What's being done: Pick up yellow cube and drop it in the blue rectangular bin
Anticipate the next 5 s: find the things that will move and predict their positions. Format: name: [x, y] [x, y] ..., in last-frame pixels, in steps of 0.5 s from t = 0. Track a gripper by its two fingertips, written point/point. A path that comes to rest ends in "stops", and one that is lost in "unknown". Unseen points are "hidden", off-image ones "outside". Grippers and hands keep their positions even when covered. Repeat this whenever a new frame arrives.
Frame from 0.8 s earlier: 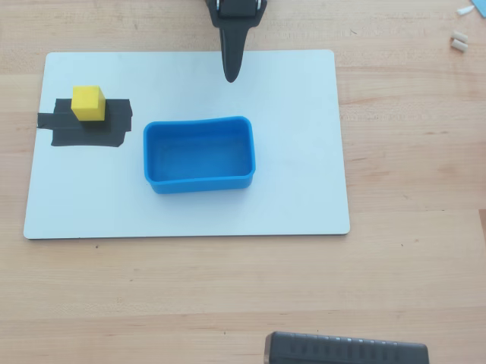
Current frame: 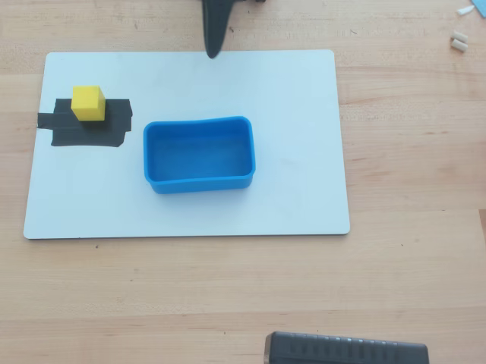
yellow cube: [88, 103] [88, 103] [88, 103] [88, 103] [88, 103] [88, 102] [95, 94] [128, 85] [161, 92] [194, 120] [226, 148]
gripper: [211, 56]/[211, 56] [136, 48]/[136, 48] [88, 64]/[88, 64] [78, 83]/[78, 84] [83, 78]/[79, 113] [86, 89]/[81, 124] [91, 90]/[88, 110] [127, 71]/[122, 93] [167, 81]/[163, 102] [194, 116]/[194, 132] [193, 119]/[191, 141]

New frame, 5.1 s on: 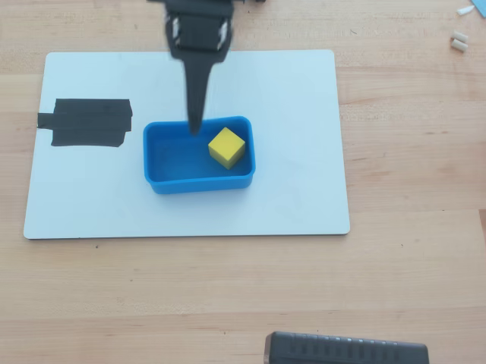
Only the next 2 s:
gripper: [196, 110]/[194, 131] [213, 71]/[213, 71] [213, 79]/[213, 79] stops

